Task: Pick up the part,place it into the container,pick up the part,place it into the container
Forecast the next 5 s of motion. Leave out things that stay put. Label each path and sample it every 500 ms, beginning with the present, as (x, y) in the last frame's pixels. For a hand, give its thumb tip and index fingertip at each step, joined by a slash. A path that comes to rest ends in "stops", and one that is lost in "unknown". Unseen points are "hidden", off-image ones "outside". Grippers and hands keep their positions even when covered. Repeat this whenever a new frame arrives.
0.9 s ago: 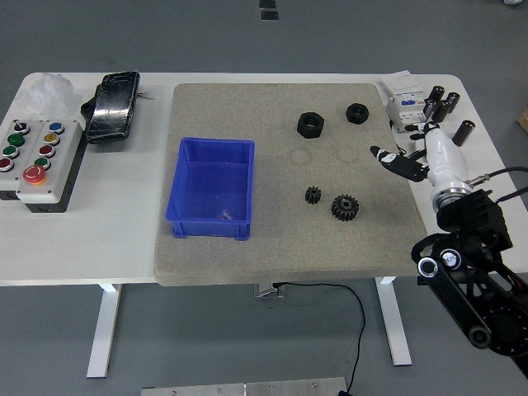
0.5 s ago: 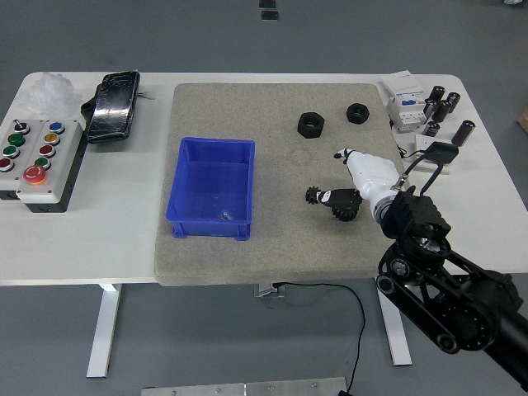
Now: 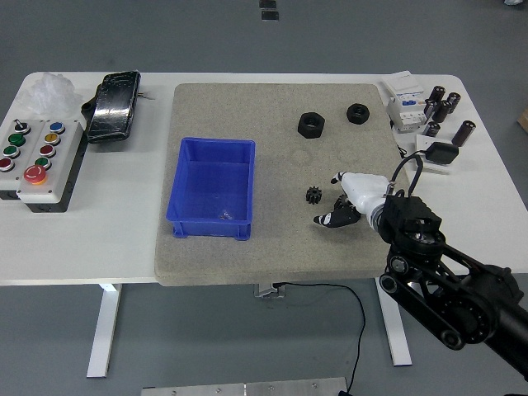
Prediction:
large black gear: (345, 207) (345, 207) (343, 207) (346, 208) (315, 166) (248, 153) (222, 181) (240, 187) stops
blue plastic bin: (212, 187) (212, 187) (212, 187) (212, 187) (212, 187) (212, 187) (216, 187) (233, 187) stops
white and black robot hand: (315, 219)/(332, 181) (324, 218)/(342, 181) (322, 221)/(336, 186) (339, 221)/(343, 195) (309, 183)/(310, 153) (244, 170)/(242, 138) (222, 187)/(224, 141) (257, 184)/(273, 131) (305, 194)/(319, 157) (308, 201)/(315, 176) (305, 196)/(308, 178)

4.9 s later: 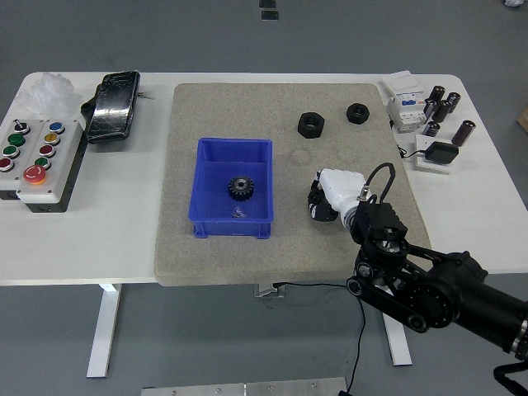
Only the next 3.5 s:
small black gear: (315, 197) (286, 146) (238, 178) hidden hidden (246, 214) stops
white and black robot hand: (311, 205)/(314, 188) (282, 157)/(285, 136) (233, 189)/(236, 167) (238, 205)/(243, 159) (313, 148)/(326, 119) (396, 109)/(412, 97) outside outside

